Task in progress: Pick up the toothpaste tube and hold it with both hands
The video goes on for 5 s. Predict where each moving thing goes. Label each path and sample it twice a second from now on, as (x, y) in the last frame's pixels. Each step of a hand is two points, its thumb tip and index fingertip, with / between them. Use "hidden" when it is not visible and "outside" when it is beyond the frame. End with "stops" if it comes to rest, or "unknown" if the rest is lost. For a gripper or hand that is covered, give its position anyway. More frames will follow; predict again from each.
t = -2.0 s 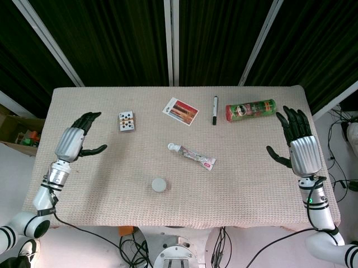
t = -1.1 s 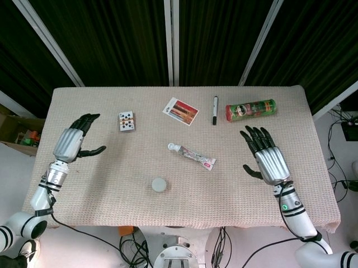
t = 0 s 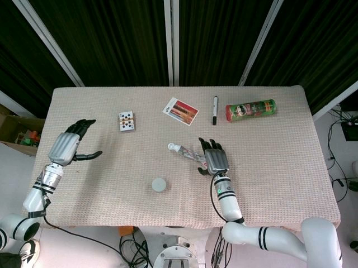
toothpaste tube: (192, 156) (193, 153) (193, 151) (193, 151) (193, 151) (193, 151) (193, 150) (194, 149) (195, 143) (194, 142) (189, 151)
left robot hand: (102, 152)/(96, 120) (103, 152)/(96, 120) (103, 152)/(97, 120) (103, 152)/(96, 120) (102, 152)/(95, 120) (102, 153)/(96, 121) (102, 153)/(96, 121) (102, 153)/(96, 121) (103, 152)/(96, 120) (109, 150)/(105, 119) (130, 142)/(134, 118)
right robot hand: (199, 169)/(199, 138) (200, 161)/(200, 133) (200, 159)/(198, 138) (198, 158)/(197, 142) (197, 156)/(197, 144) (197, 155)/(197, 145) (195, 154)/(196, 146) (195, 152)/(195, 146) (197, 147)/(197, 141) (197, 146)/(197, 140) (190, 154)/(191, 149)

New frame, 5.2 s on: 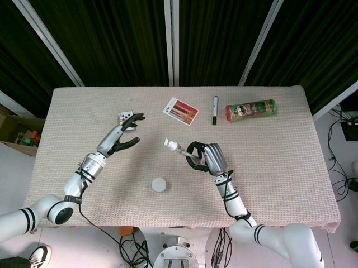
toothpaste tube: (186, 154) (175, 155) (175, 152) (173, 153) (172, 154) (172, 155) stops
left robot hand: (139, 139)/(145, 118) (160, 134)/(167, 118) (164, 137)/(170, 118) (169, 142)/(176, 121) (174, 148)/(180, 123) (176, 154)/(181, 123) (178, 160)/(182, 127) (178, 163)/(183, 130) (178, 165)/(183, 132) (178, 167)/(184, 135) (178, 167)/(183, 137)
right robot hand: (187, 157)/(188, 153) (175, 157)/(176, 152) (176, 155)/(177, 151) (173, 156)/(174, 152) (171, 156)/(173, 152) (172, 157)/(172, 152) (173, 161)/(173, 153) (174, 164)/(173, 154) stops

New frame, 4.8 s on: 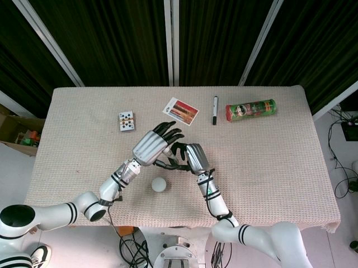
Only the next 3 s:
toothpaste tube: (173, 157) (172, 158) (176, 154) (189, 154) (205, 159) (209, 165) (208, 167)
left robot hand: (178, 167)/(184, 136) (177, 166)/(181, 138) (175, 157)/(179, 126) (136, 130)/(135, 100) (94, 122)/(86, 96) (74, 136)/(63, 108) (63, 155)/(49, 124)
right robot hand: (173, 166)/(173, 154) (172, 163)/(173, 152) (176, 158)/(178, 151) (187, 155)/(188, 150) (204, 162)/(198, 145) (243, 170)/(235, 135) (289, 176)/(288, 138)

